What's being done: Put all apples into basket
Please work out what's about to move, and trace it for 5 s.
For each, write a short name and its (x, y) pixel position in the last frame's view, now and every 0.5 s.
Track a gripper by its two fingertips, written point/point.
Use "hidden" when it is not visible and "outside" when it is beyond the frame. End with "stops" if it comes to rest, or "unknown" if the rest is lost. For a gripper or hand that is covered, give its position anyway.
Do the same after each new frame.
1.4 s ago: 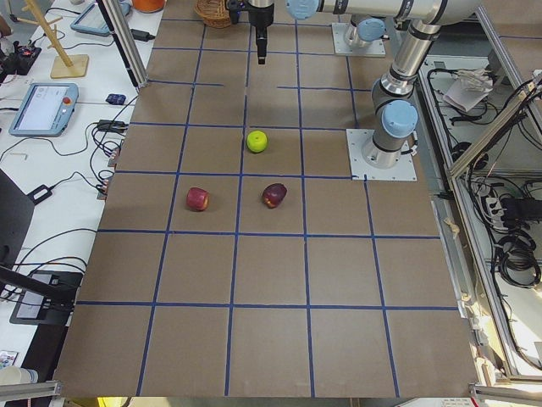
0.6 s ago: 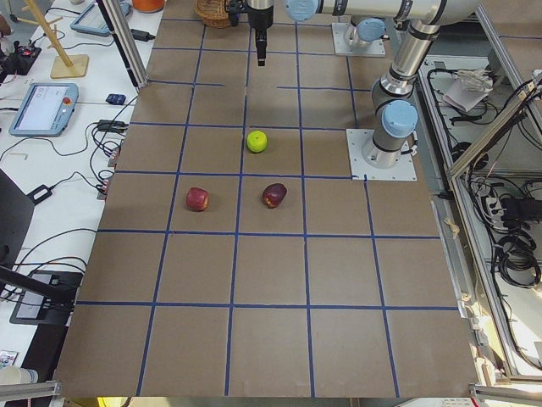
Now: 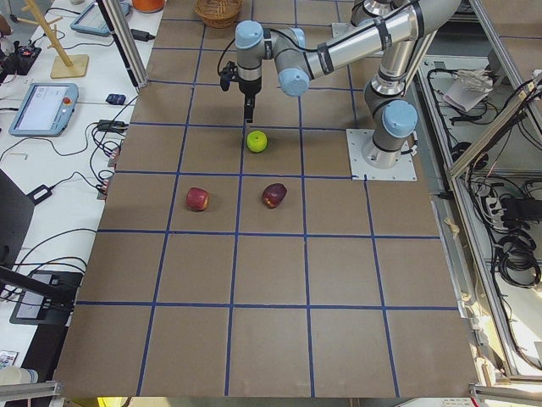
green apple: (257, 142) (255, 138) (254, 134) (253, 128) (254, 112) (255, 96) (256, 82) stops
robot's left gripper: (250, 126)/(252, 109) (255, 145)/(257, 128) (258, 149)/(259, 134) (252, 133)/(252, 118) (256, 93)/(253, 79) (256, 87)/(251, 73) (243, 101)/(240, 86) (249, 130)/(251, 113) (264, 161)/(259, 142) (273, 188)/(263, 170) (283, 200)/(271, 184)
robot's right gripper: outside outside outside outside outside outside (260, 8)/outside (256, 37)/(257, 25) (260, 65)/(261, 52) (263, 79)/(264, 67) (260, 88)/(261, 75)

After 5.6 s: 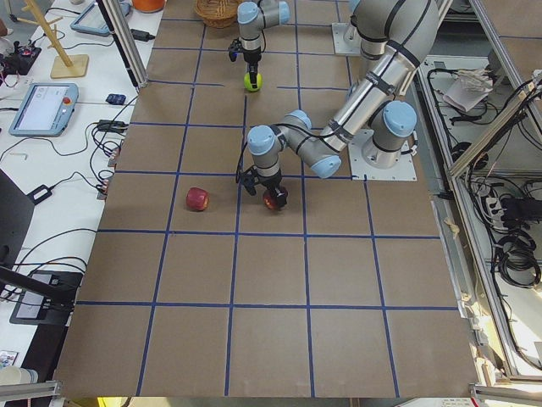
green apple: (252, 81) (239, 49) (226, 17) (220, 0) (220, 1) (221, 1) (221, 2) hidden hidden (221, 2) (221, 2)
dark red apple: (274, 198) (265, 177) (255, 156) (250, 136) (250, 115) (250, 95) (250, 83) hidden hidden (250, 83) (250, 83)
robot's left gripper: (281, 206)/(271, 189) (272, 208)/(267, 192) (253, 183)/(252, 167) (246, 132)/(241, 117) (250, 91)/(242, 78) (253, 87)/(246, 74) (248, 87)/(241, 70) (226, 105)/(224, 87) (209, 154)/(214, 136) (195, 180)/(204, 160) (196, 201)/(206, 181)
robot's right gripper: (256, 89)/(257, 78) (240, 67)/(243, 56) (222, 21)/(225, 10) outside outside outside (223, 1)/outside (229, 26)/(227, 14) (245, 52)/(238, 41) (257, 72)/(248, 61) (260, 84)/(251, 74)

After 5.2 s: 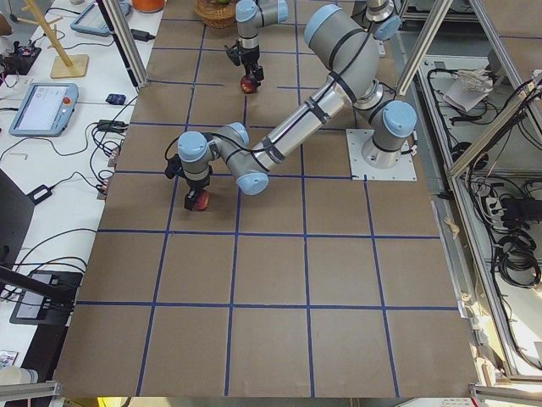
dark red apple: (250, 83) (240, 57) (230, 31) (222, 10) (221, 8) (220, 6) (220, 6) (220, 7) (220, 8) hidden hidden
red-yellow apple: (197, 199) (196, 201) (196, 204) (198, 197) (213, 156) (228, 115) (236, 96) (242, 88) (246, 80) stops
robot's left gripper: (196, 204)/(207, 184) (194, 211)/(204, 191) (187, 214)/(198, 194) (190, 212)/(199, 194) (203, 181)/(208, 163) (223, 129)/(223, 113) (243, 86)/(240, 73) (250, 87)/(246, 75) (250, 84)/(245, 69) (259, 76)/(255, 60) (265, 66)/(263, 50)
robot's right gripper: (259, 87)/(250, 77) (254, 92)/(246, 83) (239, 68)/(234, 59) (224, 16)/(223, 5) outside (222, 2)/outside (219, 0)/outside outside (219, 8)/outside (221, 28)/(221, 16) (226, 52)/(231, 41)

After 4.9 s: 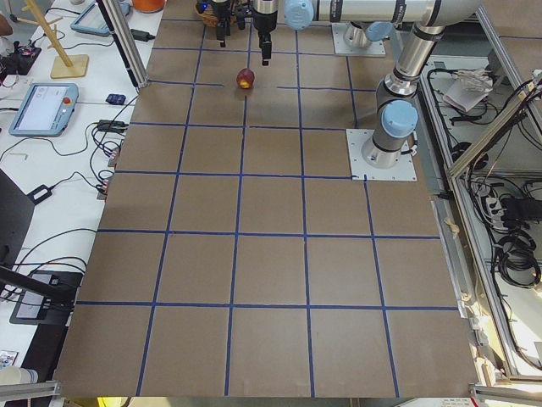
red-yellow apple: (246, 79) (246, 79) (246, 79) (244, 78) (239, 72) (234, 65) (220, 39) (213, 21) (212, 14) (212, 7) (211, 7)
robot's left gripper: (265, 66)/(262, 49) (265, 66)/(263, 50) (261, 62)/(257, 46) (256, 60)/(253, 44) stops
robot's right gripper: (224, 48)/(228, 37) (236, 65)/(242, 54) (241, 75)/(247, 65) (243, 81)/(250, 72) (244, 84)/(252, 74) (241, 78)/(247, 71) (219, 48)/(225, 41) (214, 16)/(218, 8) (214, 5)/outside stops

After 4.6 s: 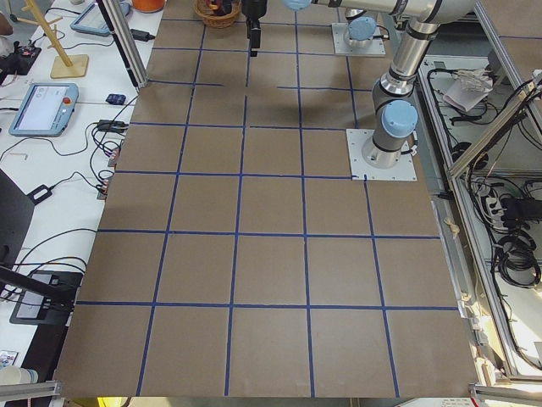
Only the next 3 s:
robot's right gripper: (215, 7)/outside (214, 5)/outside outside outside outside stops

